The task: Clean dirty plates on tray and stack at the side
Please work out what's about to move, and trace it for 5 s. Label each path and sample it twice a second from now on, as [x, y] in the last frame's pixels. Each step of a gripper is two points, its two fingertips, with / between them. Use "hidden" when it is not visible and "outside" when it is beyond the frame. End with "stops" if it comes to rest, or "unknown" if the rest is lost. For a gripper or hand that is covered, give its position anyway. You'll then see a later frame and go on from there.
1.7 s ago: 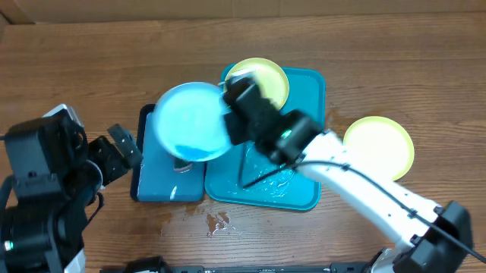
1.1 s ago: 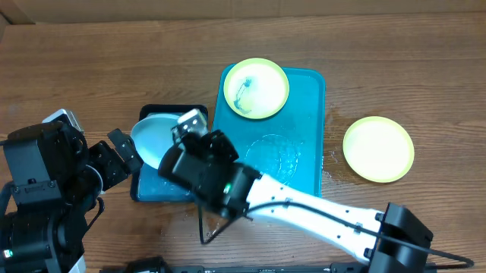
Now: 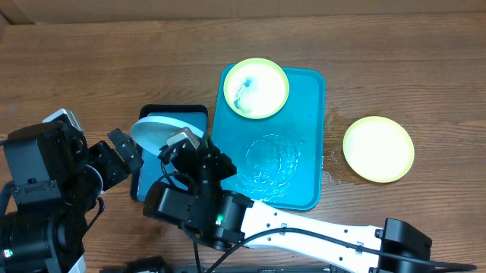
light blue plate: [168, 140] [171, 134] [177, 133] [244, 119] [350, 93] [380, 140] [378, 148] stops
yellow plate: [256, 88] [256, 88] [256, 88] [256, 88] [256, 88] [256, 88] [256, 88] [256, 88] [256, 88] [260, 100] [266, 124]
robot's right gripper: [209, 135]/[209, 135] [210, 134]/[210, 134] [211, 130]/[211, 129] [258, 107]/[258, 107] [385, 118]/[385, 118] [403, 170]/[403, 170] [384, 162]/[398, 176] [300, 116]/[313, 116] [281, 92]/[301, 93] [295, 109]/[295, 109] [309, 126]/[309, 126]

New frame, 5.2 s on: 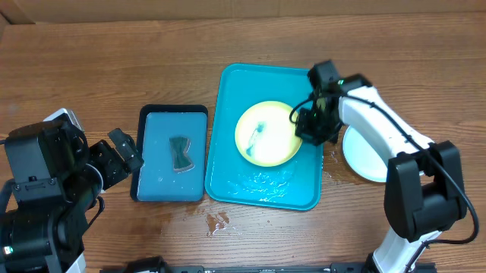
yellow plate: [268, 133] [266, 140] [266, 140] [267, 140] [267, 140] [267, 140] [267, 140] [264, 140] [256, 140] stops
dark green sponge: [181, 154] [181, 154] [181, 154] [181, 154] [180, 155] [179, 155] [179, 158] [179, 155] [177, 138] [180, 151] [191, 155]
robot's left gripper: [88, 168]/[131, 140] [115, 160]/[153, 145] [165, 160]/[187, 155] [178, 161]/[179, 161] [175, 154]/[175, 154] [174, 165]/[181, 163] [172, 150]/[182, 148] [178, 155]/[178, 155] [169, 127]/[169, 127] [179, 158]/[180, 158] [178, 155]/[178, 155]
robot's right gripper: [303, 141]/[303, 141] [300, 136]/[308, 138] [309, 138]/[319, 139] [311, 142]/[319, 142] [316, 139]/[323, 141] [307, 142]/[314, 143] [305, 141]/[313, 142] [303, 143]/[311, 144] [297, 148]/[299, 148] [292, 143]/[300, 143] [291, 147]/[292, 147]

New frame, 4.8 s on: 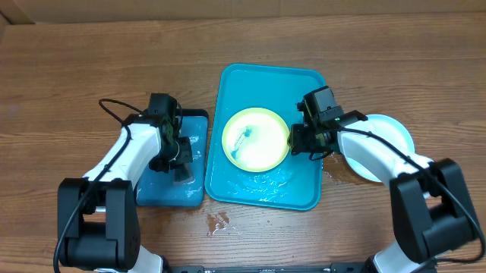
yellow plate: [256, 140] [259, 145] [260, 148] stops
dark green sponge: [182, 169] [205, 134] [235, 127] [239, 143] [263, 150] [273, 159] [271, 158] [273, 147] [276, 136] [220, 126] [179, 130]
robot's left gripper: [179, 164]/[180, 164] [184, 123]/[184, 123] [265, 129]/[266, 129] [239, 143]/[239, 143] [260, 134]/[260, 134] [280, 155]/[280, 155] [252, 158]/[252, 158] [238, 134]/[238, 134] [279, 131]/[279, 131] [217, 116]/[217, 116] [173, 138]/[173, 138]
robot's right gripper: [290, 143]/[301, 143] [295, 151]/[295, 151] stops

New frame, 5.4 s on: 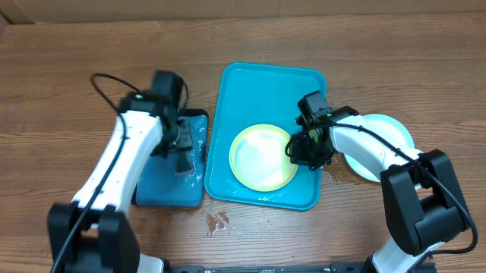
yellow plate: [264, 158] [230, 126] [175, 146] [172, 149] [172, 145] [173, 139] [174, 133] [175, 126] [259, 132] [342, 138] [376, 142]
robot's left gripper: [164, 148]/[183, 144] [109, 129]/[156, 113] [90, 150]/[141, 133] [90, 149]/[141, 132] [38, 166]/[92, 132] stops
robot's right gripper: [298, 162]/[298, 162] [264, 118]/[264, 118] [215, 132]/[215, 132] [208, 140]/[208, 140] [214, 137]/[214, 137] [214, 137]/[214, 137] [216, 134]/[216, 134] [216, 127]/[217, 127] [256, 82]/[256, 82] [399, 140]/[399, 140] [399, 166]/[406, 174]

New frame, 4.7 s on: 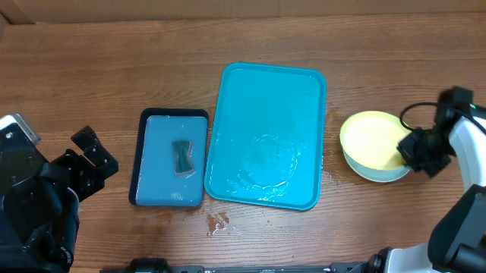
robot's left gripper: [37, 165]/[91, 131] [37, 165]/[91, 131] [37, 165]/[91, 131] [37, 165]/[91, 131] [37, 165]/[91, 131] [37, 165]/[90, 131] [37, 165]/[90, 131] [37, 165]/[90, 131] [37, 167]/[91, 133] [77, 117]/[129, 101] [126, 152]/[172, 155]
robot's right gripper: [406, 165]/[406, 165] [390, 156]/[403, 169] [321, 129]/[359, 126] [310, 138]/[347, 131] [353, 132]/[399, 128] [361, 152]/[401, 154] [353, 152]/[391, 151] stops

